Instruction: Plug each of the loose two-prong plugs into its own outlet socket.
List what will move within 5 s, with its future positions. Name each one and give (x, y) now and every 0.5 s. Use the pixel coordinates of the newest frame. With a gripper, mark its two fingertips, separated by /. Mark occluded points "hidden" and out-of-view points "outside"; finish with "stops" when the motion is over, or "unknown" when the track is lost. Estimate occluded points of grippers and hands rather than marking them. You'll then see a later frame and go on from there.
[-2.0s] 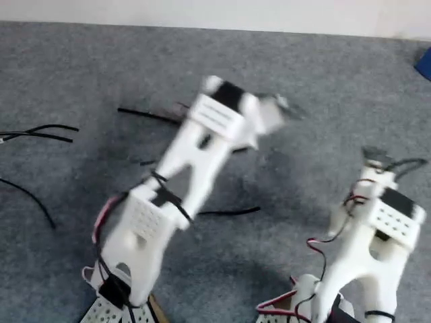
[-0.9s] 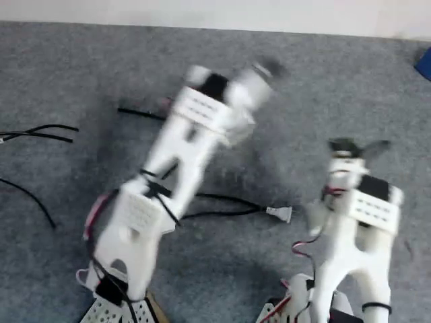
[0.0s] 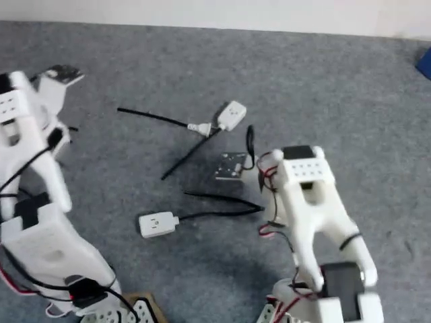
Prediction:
white two-prong plug with black cord: (251, 205) (251, 205) (251, 195) (250, 176) (241, 110) (203, 113) (188, 121) (179, 134) (190, 151) (200, 156) (206, 152)
left gripper: (62, 165)/(42, 155) (37, 167)/(19, 157) (35, 167)/(17, 157) (42, 165)/(24, 155) (77, 150)/(57, 140) (131, 119)/(92, 122) (160, 175)/(98, 175) (177, 196)/(103, 193) (187, 198)/(114, 192) (190, 200)/(122, 191) (189, 199)/(125, 188)
right gripper: (277, 227)/(283, 204) (275, 223)/(281, 206) (278, 210)/(283, 196) (273, 199)/(280, 187) (248, 147)/(261, 142) (203, 151)/(217, 148) (183, 155)/(197, 153) (175, 169)/(189, 168) (185, 185)/(198, 184) (193, 188)/(207, 188) (198, 186)/(212, 186)

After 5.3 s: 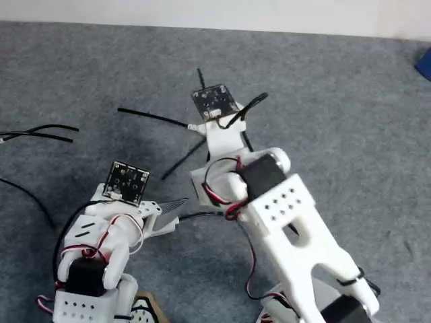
white two-prong plug with black cord: (209, 149) (216, 133) (195, 157) (187, 159) (205, 159) (191, 170) (174, 181) (171, 185) (181, 184) (232, 171) (282, 206)
left gripper: (189, 199)/(127, 187) (189, 195)/(125, 187) (192, 208)/(132, 190) (182, 208)/(131, 191) (169, 198)/(117, 192) (101, 199)/(60, 202) (66, 196)/(22, 199) (87, 184)/(22, 183) (95, 182)/(30, 180) (136, 213)/(82, 196) (158, 248)/(131, 219)
right gripper: (201, 184)/(215, 184) (203, 166)/(217, 168) (184, 189)/(198, 189) (178, 192)/(192, 191) (198, 187)/(212, 186) (180, 196)/(193, 193) (159, 205)/(171, 199) (153, 207)/(164, 199) (163, 203)/(173, 194) (212, 185)/(222, 174) (252, 206)/(260, 194)

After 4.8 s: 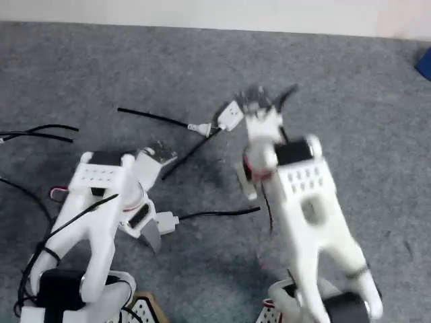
white two-prong plug with black cord: (280, 187) (286, 234) (307, 230) (309, 230) (309, 230) (309, 230) (308, 230) (298, 224) (282, 215) (238, 179) (193, 187)
white outlet socket with curved black cord: (179, 219) (179, 219) (179, 219) (179, 219) (166, 200) (158, 189) stops
left gripper: (157, 253)/(125, 219) (160, 240)/(140, 219) (170, 244)/(151, 219) (175, 231)/(150, 212) (153, 186)/(123, 171) (135, 165)/(103, 151) (123, 180)/(92, 163) (100, 191)/(73, 175) (69, 198)/(49, 187) (20, 209)/(3, 202) outside
right gripper: (251, 190)/(259, 178) (255, 230)/(263, 219) (275, 227)/(281, 215) (277, 227)/(284, 215) (277, 227)/(284, 215) (276, 227)/(283, 215) (276, 227)/(282, 215) (266, 222)/(272, 210) (249, 212)/(256, 200) (205, 179)/(211, 167) (162, 190)/(166, 177)

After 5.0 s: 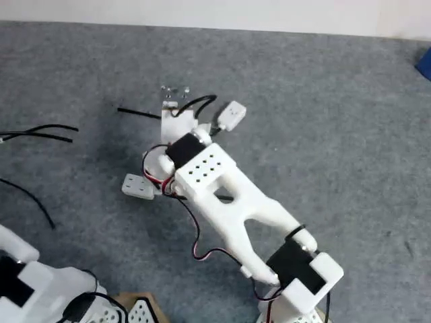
white two-prong plug with black cord: (193, 187) (185, 187) (178, 188) (173, 189) (172, 189) (172, 189) (171, 189) (168, 190) (164, 191) (161, 191) (158, 192)
white outlet socket with curved black cord: (160, 191) (160, 191) (160, 191) (160, 191) (160, 191) (159, 192) (159, 192) (156, 193) (152, 193) (148, 193) (145, 193)
right gripper: (162, 190)/(166, 177) (153, 188)/(158, 176) (147, 189)/(151, 176) (142, 191)/(146, 178) (141, 190)/(145, 178) (140, 190)/(145, 177) (139, 190)/(144, 177) (136, 191)/(141, 178) (133, 191)/(137, 179) (129, 192)/(134, 179) (126, 192)/(131, 179)

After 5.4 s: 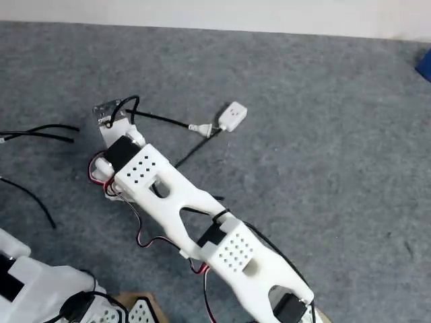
white two-prong plug with black cord: (155, 192) (150, 192) (145, 192) (143, 192) (150, 201) (155, 201) (160, 201) (161, 201) (161, 199) (163, 194) (164, 189)
white outlet socket with curved black cord: (142, 193) (135, 192) (128, 192) (123, 192) (125, 201) (125, 200) (125, 199) (125, 199) (126, 198) (128, 190) (136, 185)
left gripper: outside outside outside outside (30, 216)/(0, 212) (65, 211)/(34, 200) (101, 206)/(69, 187) (114, 204)/(83, 183) (120, 204)/(92, 182) (112, 203)/(97, 181) (112, 205)/(107, 182)
right gripper: (123, 192)/(128, 180) (119, 192)/(123, 179) (114, 191)/(119, 178) (111, 192)/(116, 177) (145, 191)/(154, 166) (190, 223)/(202, 200) (235, 255)/(250, 235) (244, 258)/(260, 240) (245, 254)/(261, 238) stops

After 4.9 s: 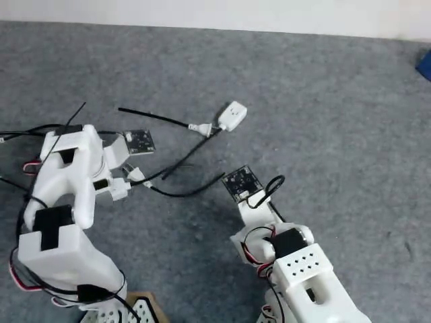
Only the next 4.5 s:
white two-prong plug with black cord: (164, 189) (165, 189) (166, 189) (167, 188) (167, 188) (167, 188) (167, 188) (168, 189) (170, 178) (172, 154)
white outlet socket with curved black cord: (131, 184) (160, 192) (189, 200) (198, 208) (193, 227) stops
left gripper: (106, 203)/(101, 180) (134, 210)/(131, 188) (162, 218)/(160, 195) (171, 225)/(170, 203) (163, 244)/(161, 218) (153, 224)/(147, 194) (139, 196)/(136, 173) (132, 183)/(131, 162) (135, 182)/(135, 162) (134, 160)/(135, 147)
right gripper: (245, 254)/(261, 238) (251, 251)/(268, 236) (258, 248)/(275, 233) (261, 246)/(279, 231) stops

